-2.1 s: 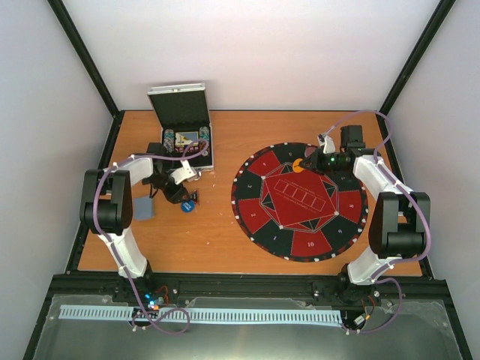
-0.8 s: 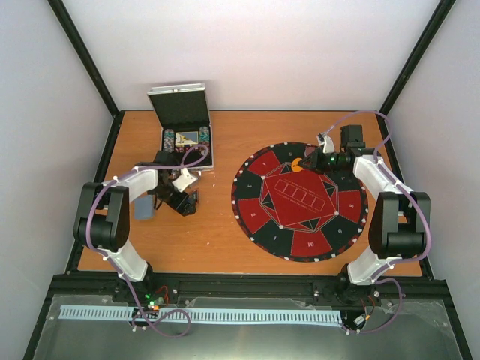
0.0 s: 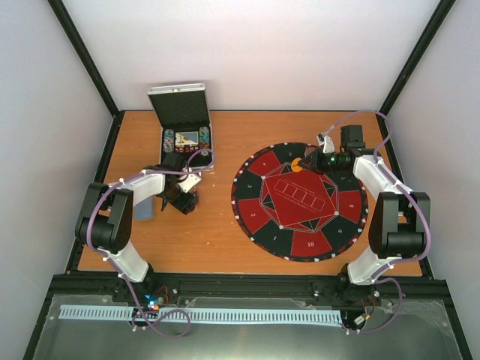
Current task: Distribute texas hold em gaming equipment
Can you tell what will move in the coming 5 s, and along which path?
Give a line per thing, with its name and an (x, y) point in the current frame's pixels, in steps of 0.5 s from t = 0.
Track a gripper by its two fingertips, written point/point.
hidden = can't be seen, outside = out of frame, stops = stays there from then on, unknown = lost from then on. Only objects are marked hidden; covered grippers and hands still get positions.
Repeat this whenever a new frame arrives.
orange big blind button: (298, 165) (298, 165) (299, 164) (303, 161) (310, 164) (320, 174) (314, 201) (301, 236) (297, 249) stops
robot's left gripper: (179, 199)/(194, 210) (183, 201)/(193, 208) (180, 177)/(189, 184) (237, 182)/(241, 193) (246, 204)/(248, 215) (250, 184)/(254, 206) (210, 147)/(223, 165) (195, 150)/(209, 166) (194, 149)/(209, 165) (193, 148)/(208, 165) (181, 139)/(198, 155)
robot's right gripper: (300, 164)/(300, 164) (300, 164)/(300, 164) (300, 164)/(301, 164) (305, 158)/(306, 159) (308, 156)/(309, 157) (317, 166)/(318, 166) (322, 202)/(323, 203) (300, 242)/(301, 242) (297, 247)/(304, 250) (299, 200)/(327, 206) (287, 119)/(315, 117)

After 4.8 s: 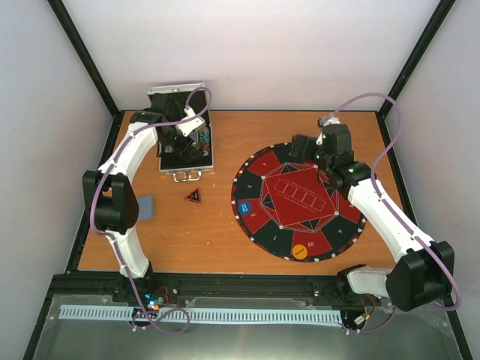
robot's left gripper: (186, 138)/(202, 155) (159, 139)/(174, 156) (161, 143)/(166, 159) (163, 139)/(166, 151) (166, 142)/(168, 152) (165, 147)/(168, 157) (165, 144)/(168, 155) (165, 141)/(168, 153) (166, 143)/(169, 154) stops
robot's right gripper: (294, 138)/(321, 143) (275, 121)/(301, 111) (271, 130)/(296, 119) (270, 134)/(294, 122) (269, 133)/(294, 122) (269, 133)/(293, 122) (269, 133)/(293, 122) (269, 134)/(293, 123) (269, 134)/(294, 122) (269, 135)/(293, 124) (269, 137)/(293, 126)

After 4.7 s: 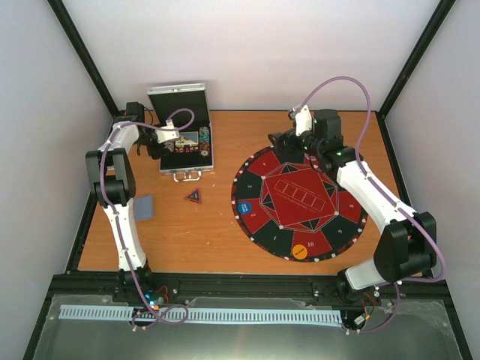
small stack of grey poker chips: (169, 143) (169, 143) (169, 143) hidden hidden (169, 138) (182, 124) (196, 129) (199, 132) (199, 133) hidden
robot's left gripper: (168, 139)/(172, 155) (167, 139)/(170, 151) (168, 143)/(171, 156) (169, 145)/(172, 156) (169, 146)/(171, 153) (169, 143)/(171, 148) (179, 120)/(184, 121) (198, 134)/(201, 133) stops
robot's right gripper: (269, 136)/(293, 125) (269, 138)/(293, 127) (269, 138)/(293, 126) (269, 136)/(292, 125) (268, 137)/(292, 125) (269, 137)/(292, 126) (251, 135)/(274, 118) (210, 151)/(221, 129) (199, 146)/(207, 126) (195, 140)/(201, 125) (196, 139)/(200, 126)

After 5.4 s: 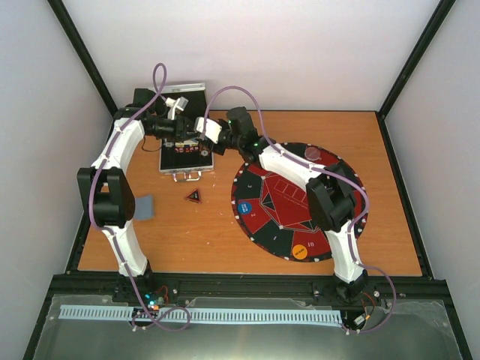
small stack of grey poker chips: hidden hidden hidden hidden hidden hidden hidden hidden (229, 157) (243, 169) (249, 182)
grey and white poker chip: hidden hidden hidden hidden hidden hidden (211, 186) (210, 205) stops
grey and white poker chip: hidden hidden hidden hidden hidden hidden (221, 161) hidden hidden (220, 150) (221, 150)
robot's left gripper: (201, 134)/(204, 133) (202, 136)/(205, 135) (202, 137)/(205, 135) (202, 136)/(205, 135) (203, 138)/(205, 136) (203, 141)/(207, 138) (203, 142)/(207, 139) (202, 138)/(207, 136) (201, 136)/(206, 135) (197, 141)/(205, 141) (194, 143)/(202, 144)
robot's right gripper: (197, 139)/(201, 128) (200, 147)/(205, 129) (200, 144)/(204, 129) (199, 141)/(202, 128) (200, 142)/(203, 131) (203, 147)/(206, 136) (204, 149)/(207, 138) (218, 155)/(222, 145) (229, 161)/(234, 151) (244, 176)/(250, 166) (250, 188)/(256, 179)

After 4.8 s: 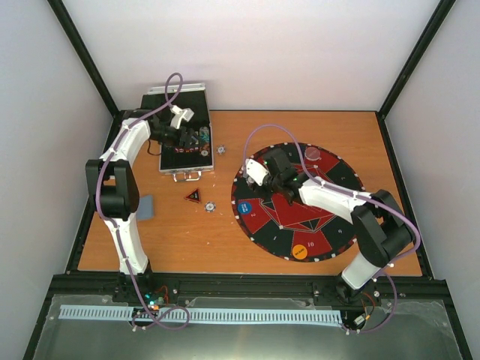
small stack of grey poker chips: (251, 181) (246, 183) (236, 185) stops
robot's left gripper: (196, 144)/(204, 144) (193, 143)/(201, 144) (190, 144)/(200, 146) (189, 144)/(198, 146) (187, 144)/(197, 146) (186, 144)/(196, 146) (185, 144)/(196, 146) (184, 141)/(200, 151) (152, 119)/(161, 139) (165, 133)/(169, 146) (166, 136)/(169, 146)
robot's right gripper: (250, 186)/(255, 177) (246, 190)/(251, 181) (234, 194)/(239, 185) (235, 194)/(239, 185) (236, 193)/(240, 184) (238, 194)/(244, 182) (233, 191)/(245, 168) (269, 132)/(293, 123) (271, 141)/(294, 129) stops

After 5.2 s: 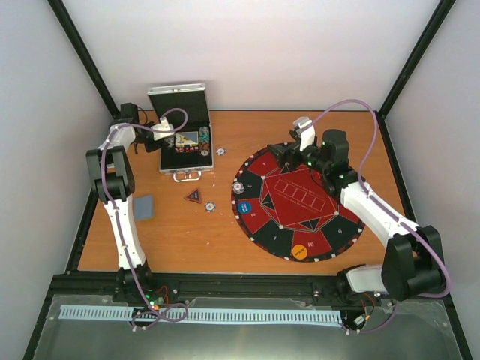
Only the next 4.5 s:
small stack of blue-green poker chips: (169, 139) (169, 139) (169, 139) hidden hidden hidden hidden hidden (183, 133) (203, 133)
robot's left gripper: (167, 136)/(169, 146) (167, 142)/(170, 151) (167, 137)/(169, 147) (168, 136)/(170, 148) (168, 138)/(169, 145) (169, 142)/(171, 152) (172, 138)/(173, 143) (171, 139)/(174, 144) (174, 121)/(178, 124) (206, 133)/(210, 132)
robot's right gripper: (269, 146)/(290, 132) (267, 147)/(288, 134) (265, 147)/(286, 133) (265, 148)/(286, 135) (265, 147)/(285, 133) (264, 146)/(284, 133) (264, 147)/(283, 134) (263, 147)/(283, 134) (265, 146)/(286, 131) (225, 150)/(241, 129)

